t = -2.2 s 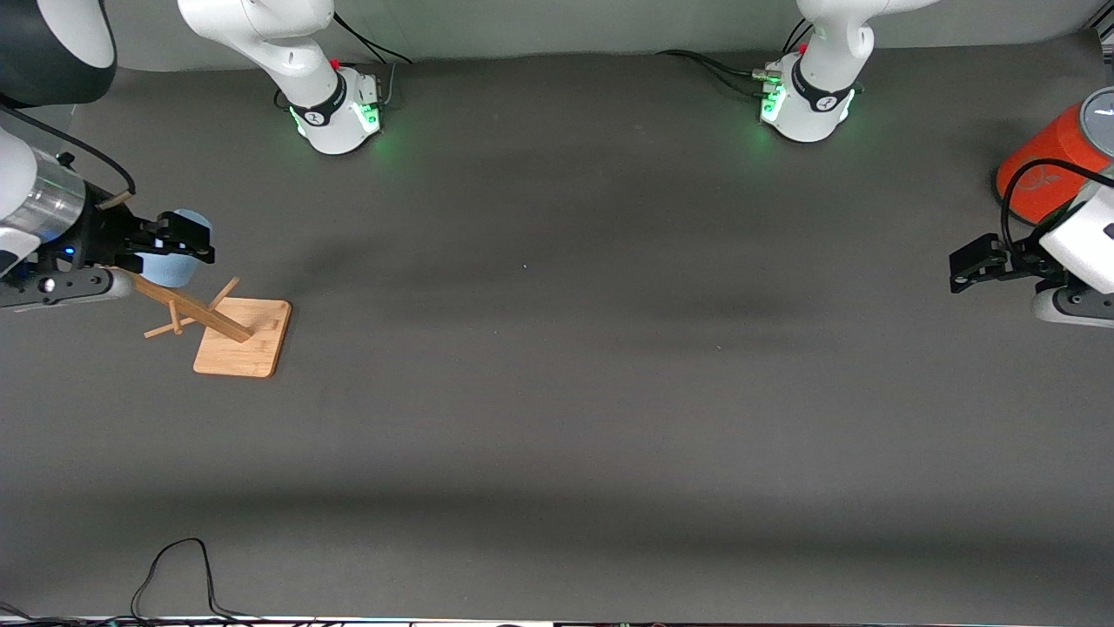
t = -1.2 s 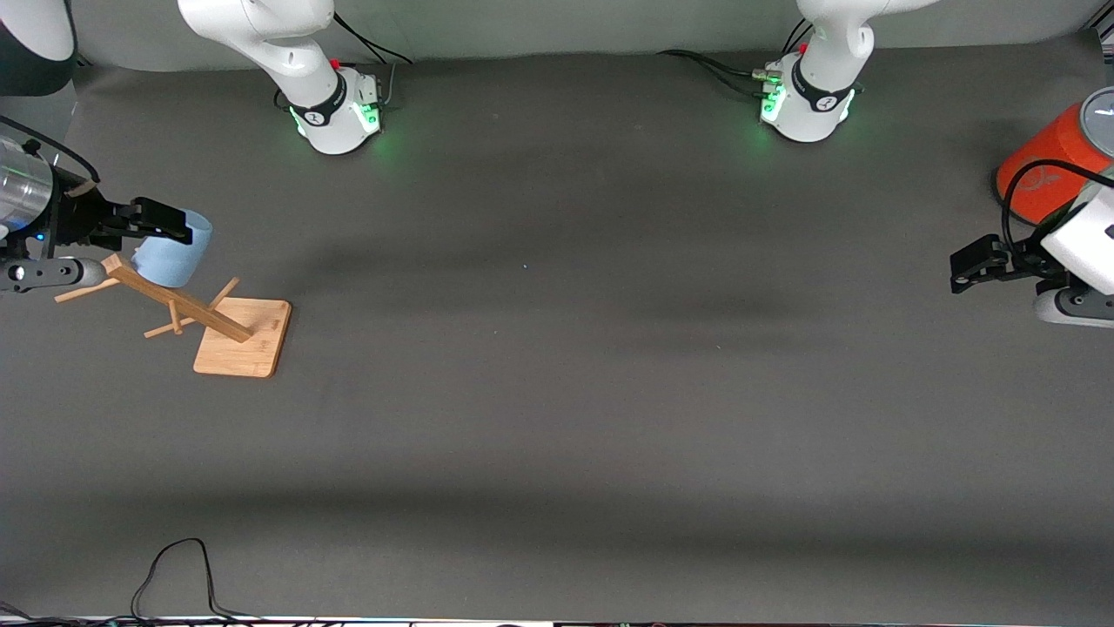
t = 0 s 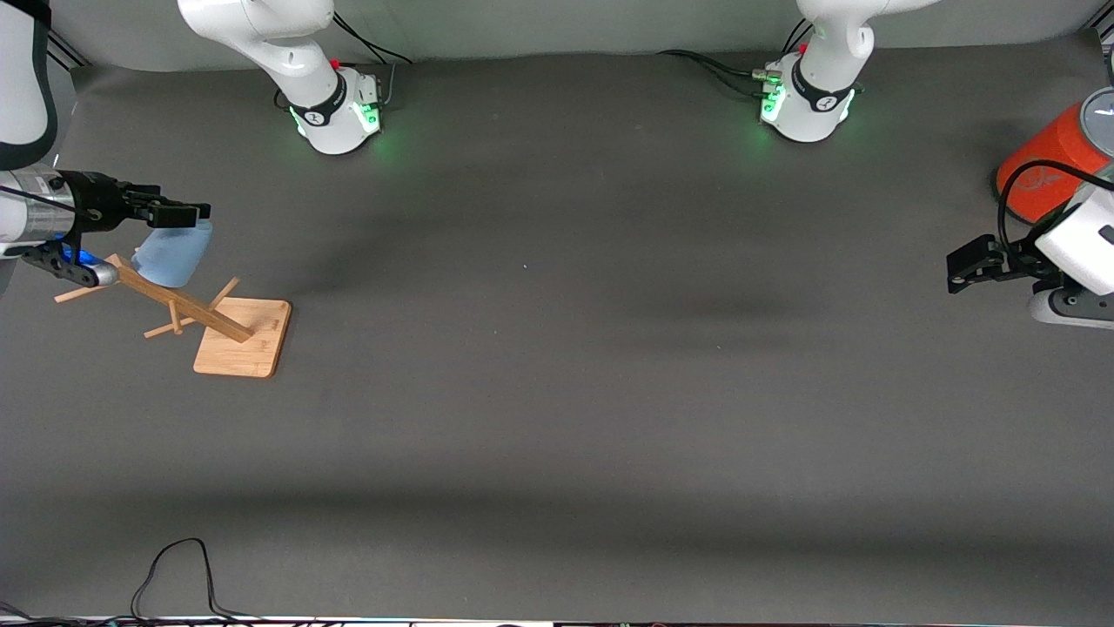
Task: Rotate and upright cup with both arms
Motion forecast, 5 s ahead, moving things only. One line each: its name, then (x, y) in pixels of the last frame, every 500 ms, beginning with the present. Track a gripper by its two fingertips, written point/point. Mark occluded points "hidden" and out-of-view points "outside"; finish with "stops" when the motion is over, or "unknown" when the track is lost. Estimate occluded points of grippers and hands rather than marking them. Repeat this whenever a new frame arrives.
light blue cup: (172, 247) (172, 247) (173, 248) (174, 252) (172, 251) (175, 242) (185, 224) (201, 203) (286, 192) (429, 251) (568, 340)
robot's right gripper: (161, 192)/(207, 209) (169, 202)/(210, 223) (185, 216)/(222, 242) (195, 222)/(222, 242) (194, 220)/(220, 239) (197, 209)/(221, 229) (199, 189)/(223, 209) (215, 163)/(242, 184) (290, 144)/(320, 161) (462, 202)/(494, 216) (573, 309)/(600, 325)

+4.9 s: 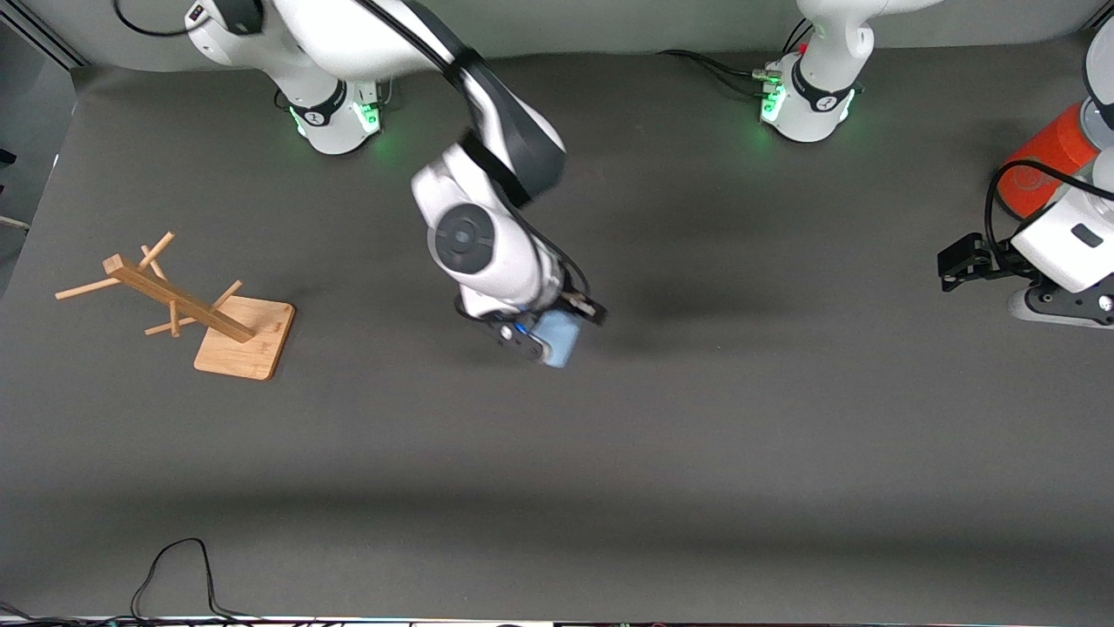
light blue cup: (557, 336) (615, 356) (632, 350) (631, 350) (640, 350) (649, 350) (664, 349) (680, 347) (687, 347) (689, 347) (677, 344)
robot's left gripper: (947, 285)/(1028, 293) (947, 286)/(1029, 293) (945, 286)/(1026, 293) (945, 284)/(1025, 289) (928, 294)/(995, 272) (897, 316)/(933, 266) (778, 347)/(806, 295) (711, 375)/(735, 328) (701, 383)/(719, 340) (697, 352)/(702, 339) (690, 337)/(690, 337)
robot's right gripper: (559, 295)/(588, 310) (626, 331)/(650, 344) (627, 334)/(654, 338) (612, 336)/(647, 332) (603, 301)/(648, 294) (549, 287)/(598, 276) (433, 288)/(490, 274) (293, 282)/(356, 266) (237, 264)/(299, 249) (198, 247)/(258, 235) (202, 250)/(261, 237)

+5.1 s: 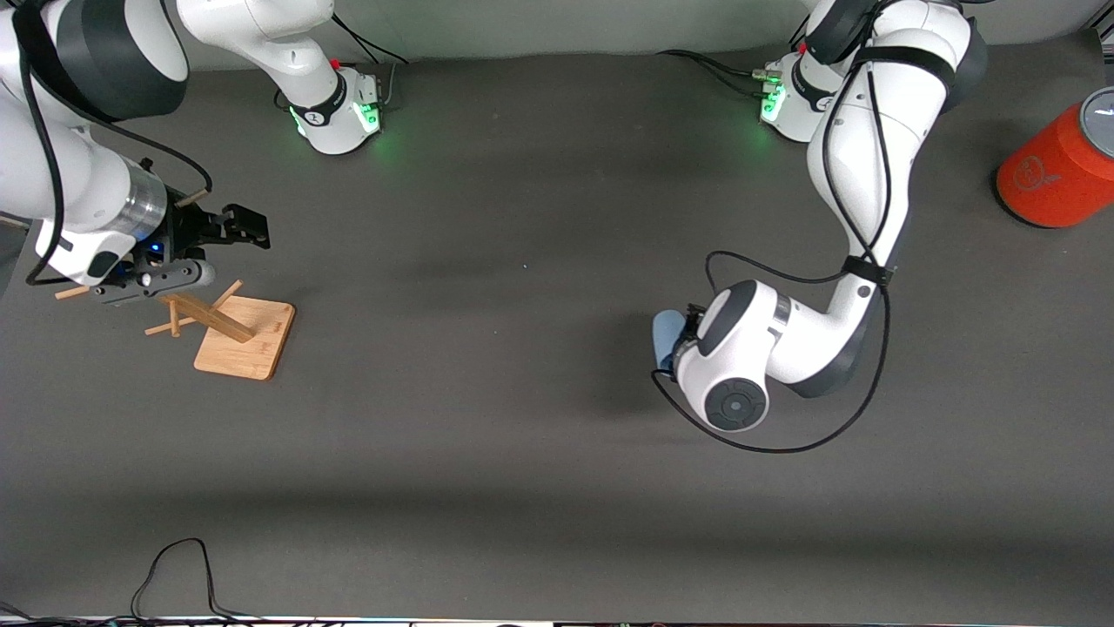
light blue cup: (674, 343) (621, 345) (621, 368) (595, 347) (589, 342) (587, 352) (587, 362) stops
robot's left gripper: (681, 334)/(681, 334) (627, 333)/(627, 333) (613, 353)/(613, 353) (591, 330)/(591, 330) (588, 326)/(587, 322) (591, 338)/(584, 305) (592, 342)/(585, 299) (609, 341)/(608, 290) (702, 361)/(725, 308) (823, 347)/(875, 310) (908, 288)/(975, 276)
robot's right gripper: (205, 255)/(264, 242) (210, 263)/(269, 249) (216, 261)/(275, 246) (222, 259)/(281, 243) (223, 259)/(282, 243) (221, 257)/(280, 242) (174, 243)/(233, 233) stops

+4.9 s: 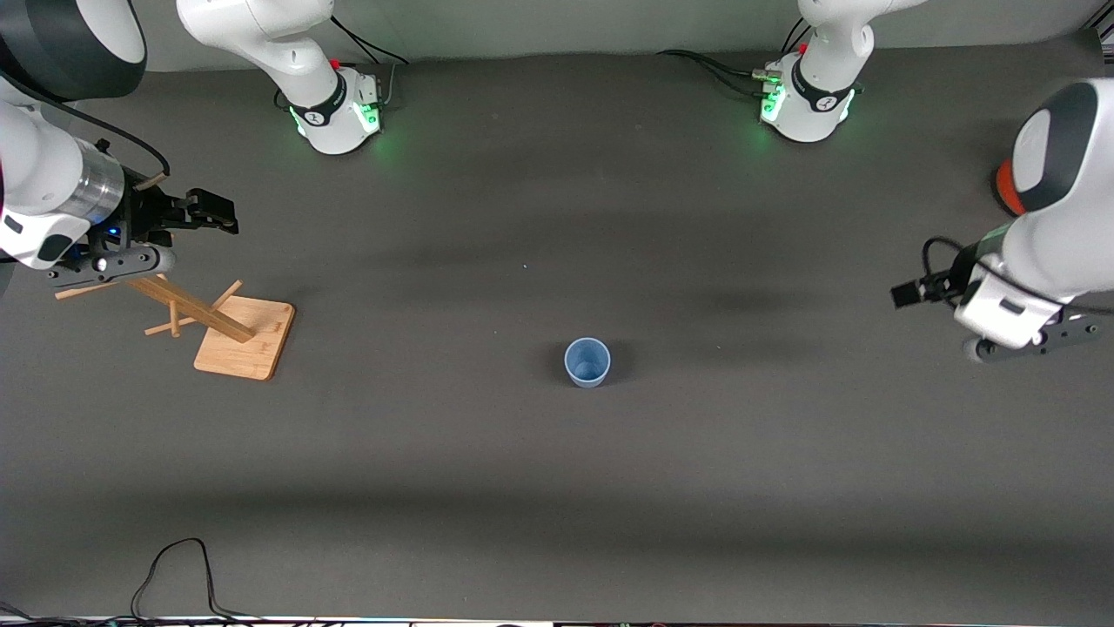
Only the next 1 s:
robot's left gripper: (901, 298)/(967, 282) (921, 264)/(990, 262) (954, 261)/(1031, 261)

